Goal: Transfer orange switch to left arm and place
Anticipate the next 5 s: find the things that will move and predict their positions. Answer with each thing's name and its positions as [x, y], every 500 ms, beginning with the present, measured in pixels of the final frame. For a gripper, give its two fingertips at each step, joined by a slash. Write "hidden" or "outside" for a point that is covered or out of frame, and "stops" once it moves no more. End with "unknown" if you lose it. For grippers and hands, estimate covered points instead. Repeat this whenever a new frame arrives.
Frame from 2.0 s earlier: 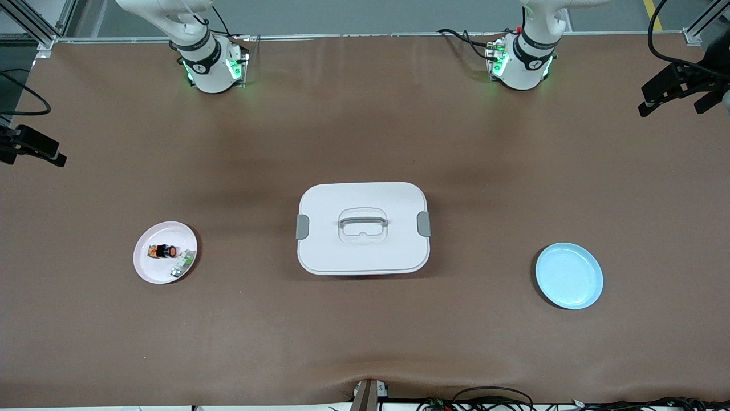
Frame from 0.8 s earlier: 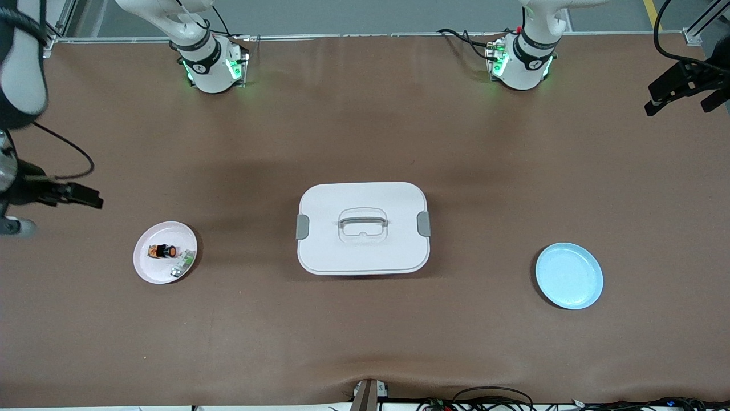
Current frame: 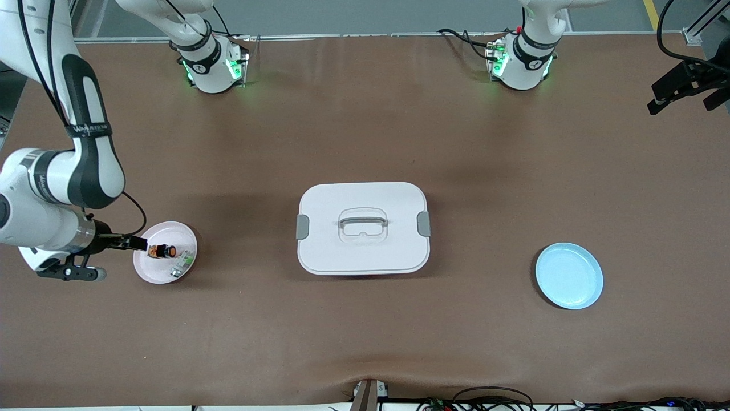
orange and black switch: [163, 251] [163, 251] [163, 251] [163, 251] [163, 251] [163, 249] [165, 242] [180, 227] [207, 206] [235, 187] [275, 177]
robot's left gripper: [652, 111]/[704, 108] [651, 111]/[703, 107] [650, 110]/[702, 106] [648, 108]/[699, 105] [646, 106]/[697, 103] [641, 101]/[691, 98] [640, 100]/[691, 97] stops
robot's right gripper: [109, 244]/[143, 247] [129, 250]/[159, 252] [134, 257]/[164, 256] [140, 255]/[169, 255] [148, 249]/[176, 248] [153, 248]/[175, 247] [155, 245]/[176, 243] [153, 224]/[175, 222] [190, 194]/[212, 199] [233, 175]/[253, 186] [281, 159]/[298, 175]

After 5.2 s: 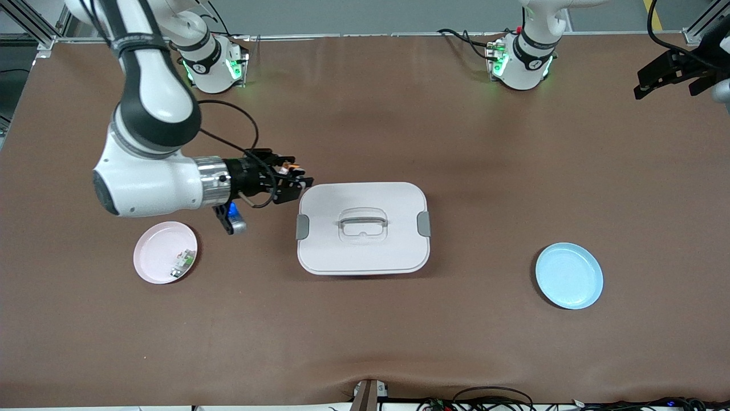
orange and black switch: [292, 172] [347, 160] [378, 159] [389, 161] [390, 162] [390, 162] [390, 162] [390, 162] [390, 162] [390, 162] [417, 171]
robot's left gripper: [638, 96]/[689, 92] [638, 96]/[688, 92] [638, 96]/[689, 92] [591, 93]/[639, 95] [512, 107]/[558, 114] [456, 146]/[497, 155] [398, 159]/[438, 167] [377, 168]/[413, 175] [376, 167]/[407, 174] [382, 169]/[396, 172] [386, 167]/[400, 169]
robot's right gripper: [298, 160]/[314, 179] [354, 151]/[367, 174] [391, 150]/[399, 176] [397, 153]/[405, 180] stops

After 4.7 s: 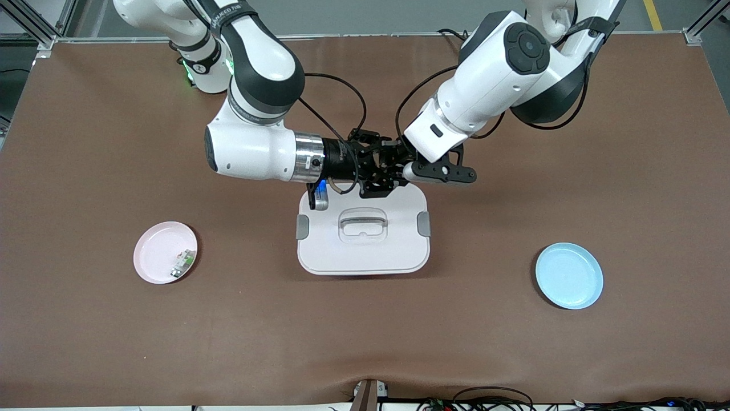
orange and black switch: [390, 162] [438, 178] [485, 195] [529, 212] [552, 231] [565, 251] [574, 266] [583, 270] [582, 272] [576, 274] [574, 275]
robot's left gripper: [382, 169]/[396, 171] [397, 168]/[411, 169] [439, 186]/[453, 186] [520, 211]/[533, 212] [551, 227]/[564, 230] [561, 247]/[573, 254] [569, 256]/[578, 266] [583, 265]/[588, 277] [583, 268]/[586, 279] [579, 267]/[583, 282] [579, 264]/[592, 296]
robot's right gripper: [400, 152]/[407, 180] [394, 150]/[404, 186] [359, 152]/[374, 186] [266, 160]/[295, 174] [205, 175]/[241, 178] [161, 181]/[195, 180] [117, 181]/[150, 182] [74, 170]/[114, 171] [24, 164]/[70, 167] stops

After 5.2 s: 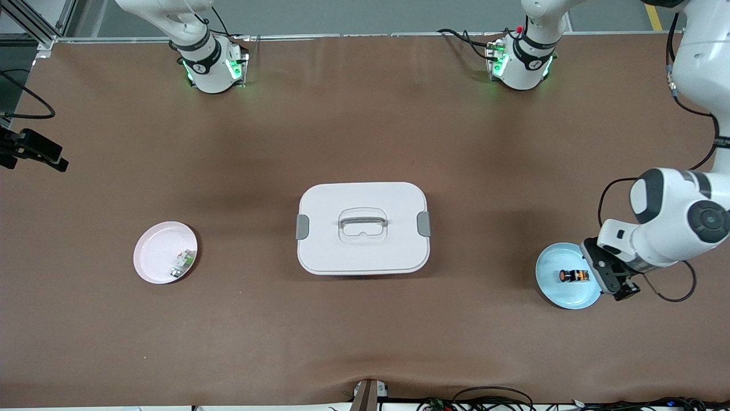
robot's left gripper: [587, 259]/[604, 291] [604, 235]/[633, 265] [607, 230]/[645, 252] [586, 218]/[628, 229] [593, 215]/[637, 217] [595, 210]/[642, 212] [604, 204]/[651, 205] [612, 189]/[662, 189] [611, 185]/[660, 185] stops

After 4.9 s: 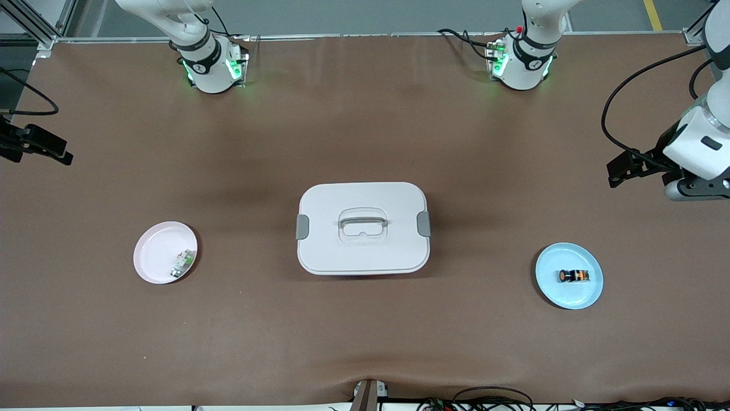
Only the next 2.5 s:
robot's left gripper: [613, 184]/[663, 182] [611, 179]/[660, 178] [611, 168]/[661, 167] [613, 162]/[664, 161] [622, 157]/[674, 154] [618, 147]/[670, 144]

